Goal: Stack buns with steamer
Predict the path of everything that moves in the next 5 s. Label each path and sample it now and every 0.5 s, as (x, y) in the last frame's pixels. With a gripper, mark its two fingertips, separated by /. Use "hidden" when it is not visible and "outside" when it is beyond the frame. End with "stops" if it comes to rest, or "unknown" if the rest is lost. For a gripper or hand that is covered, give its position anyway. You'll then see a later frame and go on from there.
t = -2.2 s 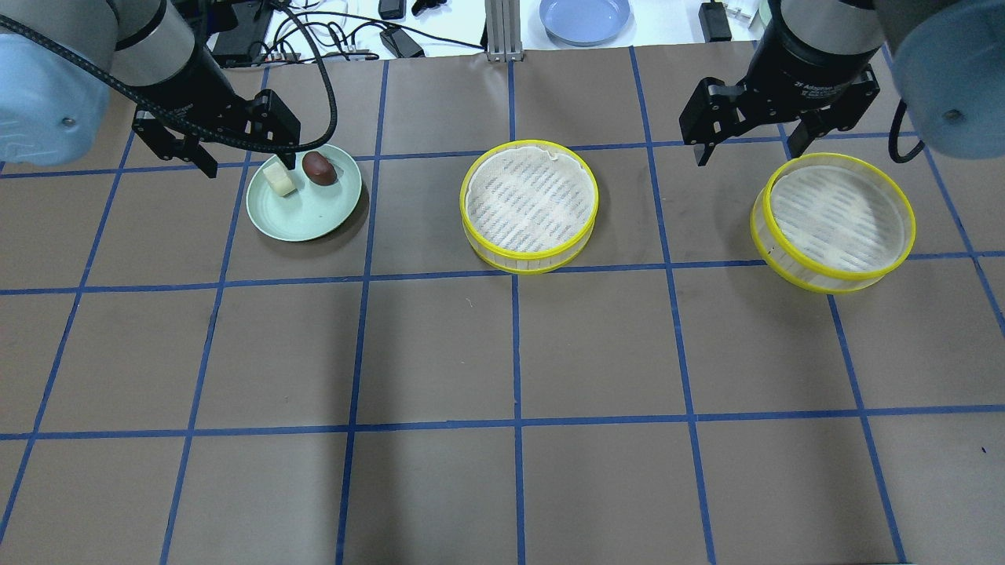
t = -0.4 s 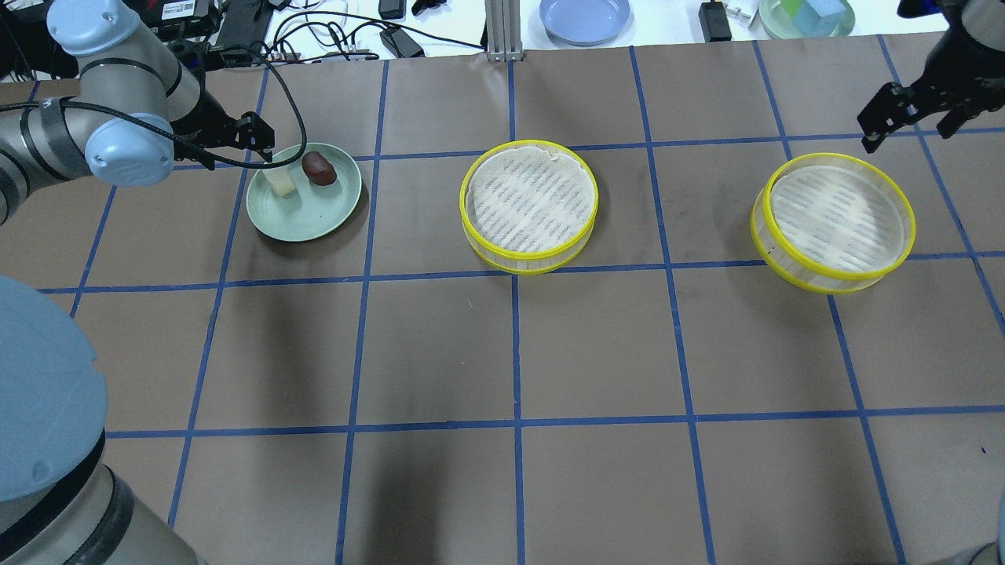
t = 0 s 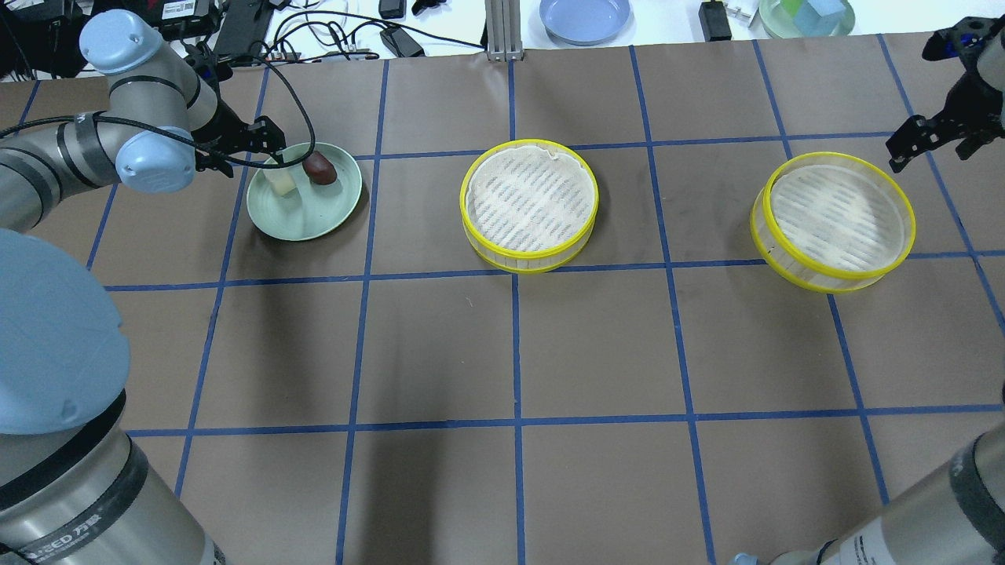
white bun: (279, 179) (277, 180) (272, 185) (283, 171) (324, 145) (407, 139) (473, 151) (520, 161) (567, 171) (567, 171) hidden
yellow-rimmed steamer tray: (834, 223) (834, 223) (834, 223) (835, 211) (824, 192) (793, 178) (757, 172) (714, 167) (672, 162) (614, 164) (537, 169)
robot's left gripper: (241, 180)/(285, 166) (256, 193)/(294, 176) (273, 192)/(286, 186) (267, 181)/(274, 179) (332, 154)/(336, 152) (446, 146)/(450, 143) (496, 177)/(517, 163) (487, 182)/(533, 151) (470, 172)/(518, 143) (348, 153)/(400, 138) (280, 159)/(331, 156)
robot's right gripper: (902, 174)/(963, 164) (894, 204)/(945, 198) (893, 213)/(929, 209) (911, 206)/(916, 206) (898, 179)/(903, 178) (855, 164)/(860, 164) (807, 164)/(813, 164) (768, 163)/(774, 163) (739, 165)/(745, 166) (680, 165)/(686, 166) (608, 186)/(613, 188)

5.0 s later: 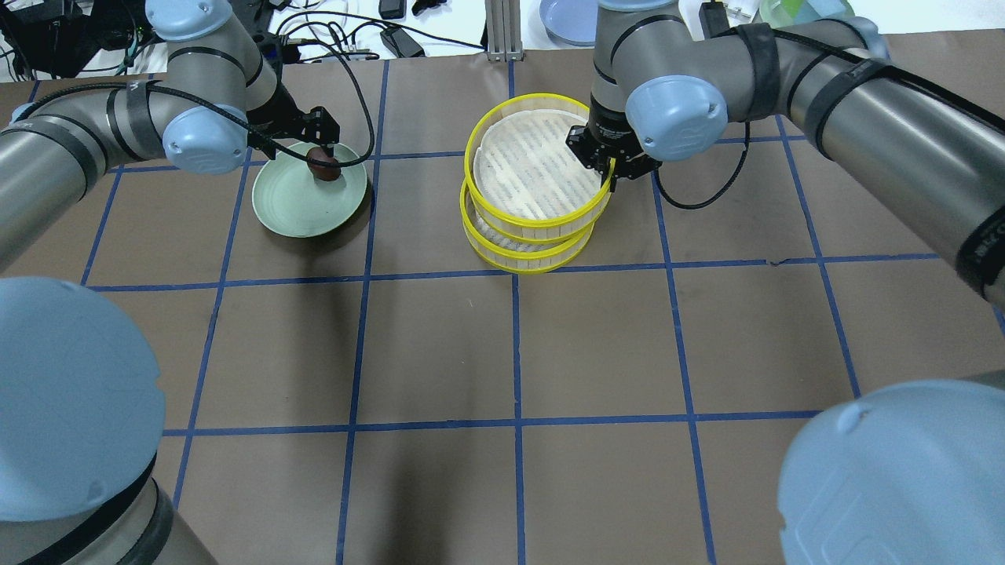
brown bun: (322, 165) (322, 165) (322, 165) (320, 165) (309, 138) (325, 112) (398, 118) (483, 135) (495, 153) (491, 171) (488, 189)
robot's left gripper: (281, 159)/(333, 155) (285, 164)/(330, 162) (299, 166)/(340, 163) (315, 170)/(332, 169) (303, 145)/(311, 144) (318, 116)/(324, 115) (403, 106)/(408, 103) (490, 143)/(498, 137) (480, 158)/(526, 123) (451, 158)/(506, 129) (353, 157)/(417, 145)
robot's right gripper: (611, 185)/(616, 187) (595, 192)/(600, 194) (595, 198)/(600, 199) (597, 198)/(602, 200) (594, 201)/(604, 203) (582, 189)/(631, 201) (649, 146)/(715, 151) (702, 126)/(784, 120) stops

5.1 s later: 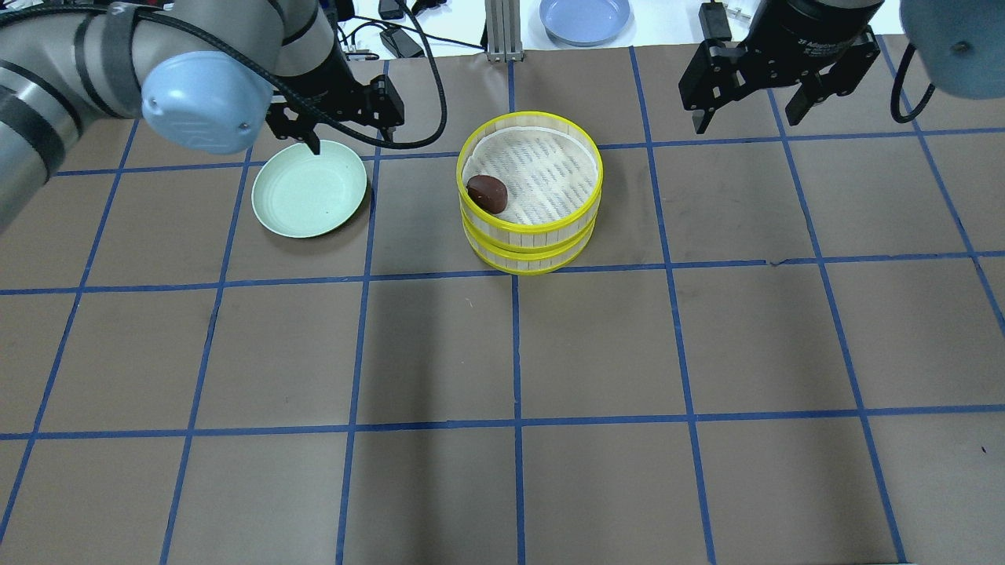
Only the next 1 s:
robot's left gripper: (329, 153)/(394, 144) (252, 146)/(323, 141) (213, 143)/(287, 136)

